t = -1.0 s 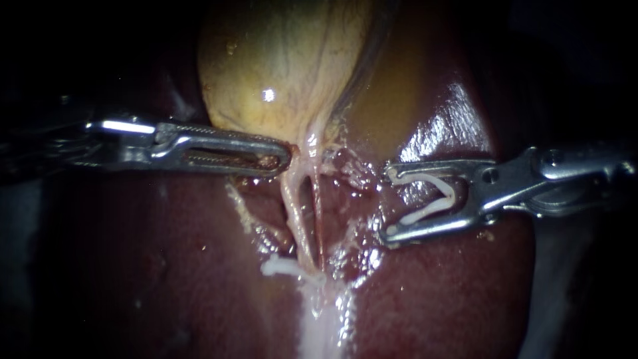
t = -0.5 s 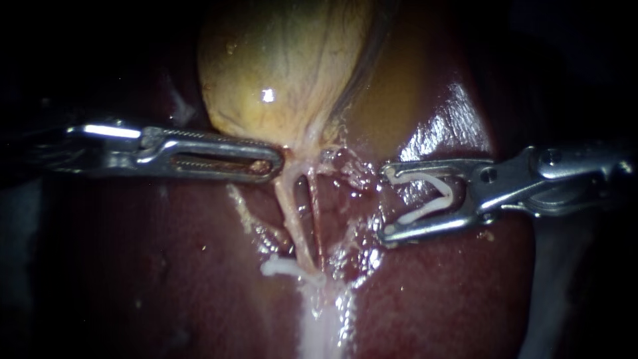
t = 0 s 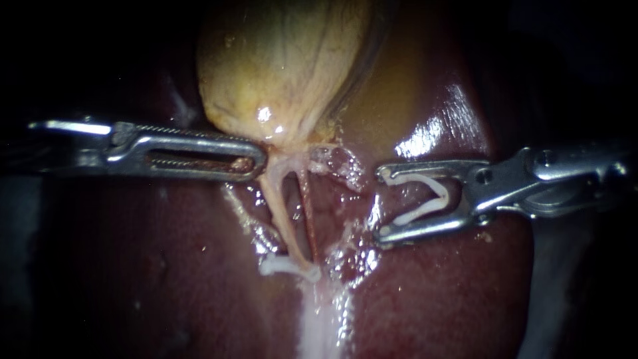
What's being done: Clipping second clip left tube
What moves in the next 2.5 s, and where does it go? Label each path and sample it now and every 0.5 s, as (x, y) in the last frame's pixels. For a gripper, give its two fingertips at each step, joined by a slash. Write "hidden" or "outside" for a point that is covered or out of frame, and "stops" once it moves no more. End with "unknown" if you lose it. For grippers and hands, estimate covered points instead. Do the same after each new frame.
white surgical clip: (417, 201) (354, 229) (294, 256) (280, 263) stops
right gripper: (379, 171)/(375, 239) (320, 199)/(312, 266) (265, 228)/(256, 291) (248, 242)/(240, 297) (248, 252)/(241, 286) (246, 260)/(244, 274)

